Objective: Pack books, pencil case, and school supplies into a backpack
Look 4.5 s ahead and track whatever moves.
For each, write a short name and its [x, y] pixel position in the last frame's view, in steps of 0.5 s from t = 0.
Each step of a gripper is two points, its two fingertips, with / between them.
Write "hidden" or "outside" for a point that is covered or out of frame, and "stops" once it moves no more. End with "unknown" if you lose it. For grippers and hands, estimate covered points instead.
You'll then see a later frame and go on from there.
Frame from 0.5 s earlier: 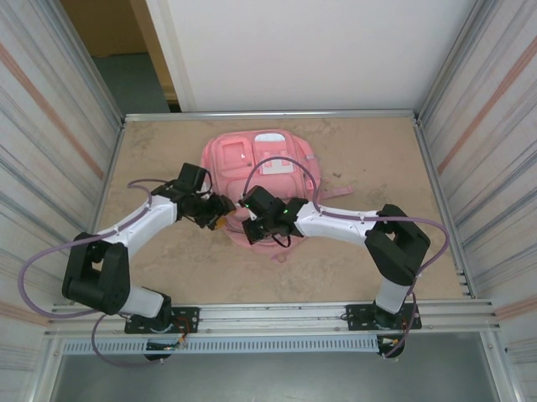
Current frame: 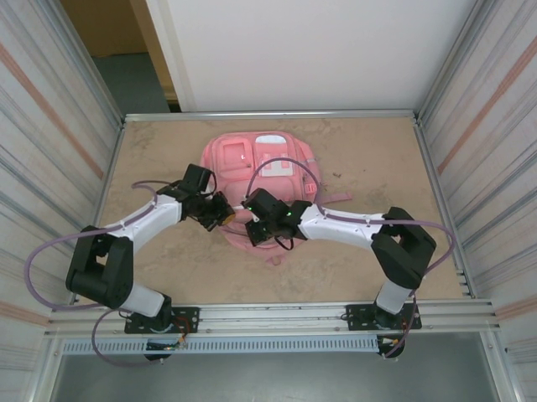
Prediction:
robot's left gripper: [233, 216]/[233, 215] [222, 200]/[222, 199] [213, 200]/[221, 192] [222, 221]/[228, 213] [225, 216]/[225, 216] [227, 215]/[231, 211] [193, 194]/[218, 199] [171, 196]/[200, 200] [168, 191]/[196, 195] [168, 185]/[195, 188]
robot's right gripper: [252, 231]/[252, 231] [288, 223]/[288, 223] [248, 236]/[248, 236] [239, 243]/[239, 243] [261, 240]/[261, 239] [285, 234]/[296, 229] [357, 185]/[391, 186] [364, 215]/[392, 219] [359, 187]/[386, 190] [359, 186]/[387, 190]

